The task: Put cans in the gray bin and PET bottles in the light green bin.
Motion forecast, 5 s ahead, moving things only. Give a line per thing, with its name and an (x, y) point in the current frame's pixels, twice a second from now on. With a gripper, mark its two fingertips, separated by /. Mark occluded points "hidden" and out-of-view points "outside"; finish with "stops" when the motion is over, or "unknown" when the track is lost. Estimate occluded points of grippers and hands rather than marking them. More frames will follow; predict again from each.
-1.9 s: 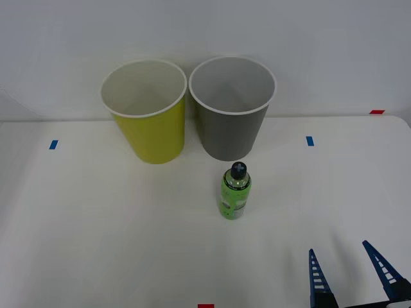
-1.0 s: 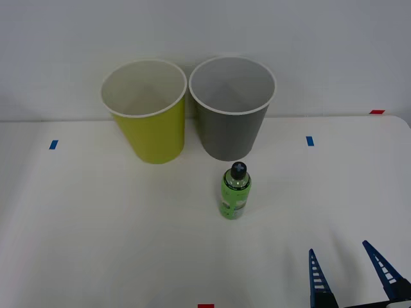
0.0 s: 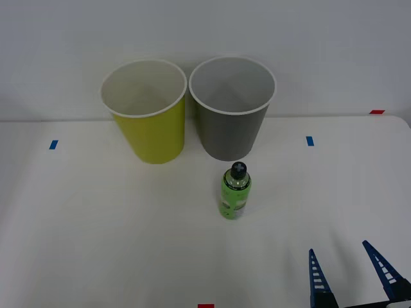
green PET bottle with black cap: (235, 193) (235, 193) (235, 193) (235, 193) (235, 193) (235, 193) (235, 192) (236, 192) (240, 191) (235, 185) (227, 167)
robot's right gripper: (314, 251)/(363, 243) (314, 251)/(363, 243) (314, 251)/(363, 243) (283, 259)/(331, 245) (241, 238)/(286, 221) (222, 207)/(264, 192) (217, 188)/(259, 174) (215, 184)/(255, 171) (227, 177)/(242, 172) (226, 168)/(232, 166) (217, 150)/(223, 147)

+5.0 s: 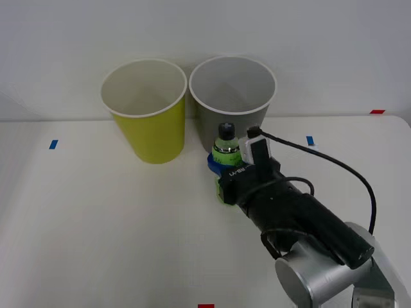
green PET bottle with black cap: (227, 167) (191, 113) (155, 60) (128, 36) (129, 35) (131, 47) (161, 113) (152, 125) (144, 130) stops
robot's right gripper: (217, 150)/(223, 147) (180, 98)/(187, 95) (132, 38)/(140, 35) (101, 13)/(109, 10) (107, 12)/(114, 8) (97, 20)/(126, 6) (92, 12)/outside (169, 68)/(219, 49) (215, 142)/(260, 118) (235, 165)/(279, 140) (280, 212)/(327, 198)

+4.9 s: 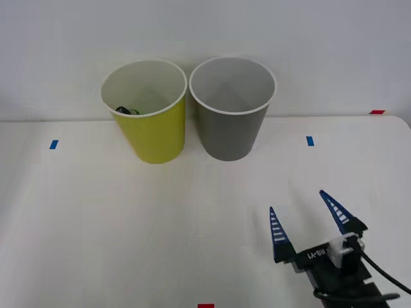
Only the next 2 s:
robot's right gripper: (274, 209)/(320, 194) (306, 230)/(357, 222) (333, 263)/(389, 259) (342, 269)/(399, 266) (342, 269)/(399, 266)

